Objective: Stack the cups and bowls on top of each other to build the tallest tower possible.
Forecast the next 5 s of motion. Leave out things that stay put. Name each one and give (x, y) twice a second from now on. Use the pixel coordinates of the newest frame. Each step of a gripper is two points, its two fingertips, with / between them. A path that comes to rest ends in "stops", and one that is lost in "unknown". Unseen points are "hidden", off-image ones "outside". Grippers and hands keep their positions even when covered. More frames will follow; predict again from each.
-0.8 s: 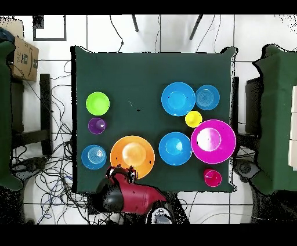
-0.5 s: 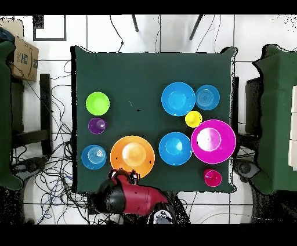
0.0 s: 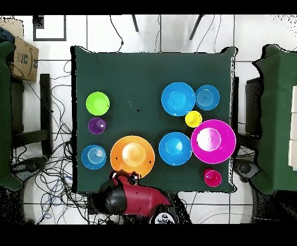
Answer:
gripper: (124, 170)/(133, 172) (125, 169)/(134, 170) (129, 169)/(138, 170) (140, 169)/(149, 171) (145, 172)/(154, 173) (148, 171)/(157, 173) (149, 169)/(159, 171) (150, 167)/(159, 169) (150, 166)/(159, 168) (148, 168)/(158, 170) (148, 170)/(157, 171)

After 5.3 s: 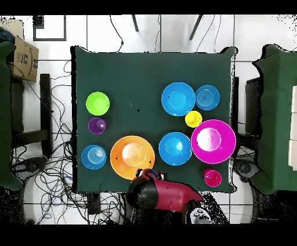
gripper: (148, 170)/(157, 171) (150, 169)/(159, 171) (154, 166)/(163, 168) (156, 163)/(165, 165) (157, 160)/(167, 162) (158, 158)/(167, 160) (159, 156)/(168, 158) (161, 154)/(170, 156) (163, 148)/(172, 150) (169, 141)/(178, 144) (169, 140)/(178, 142)

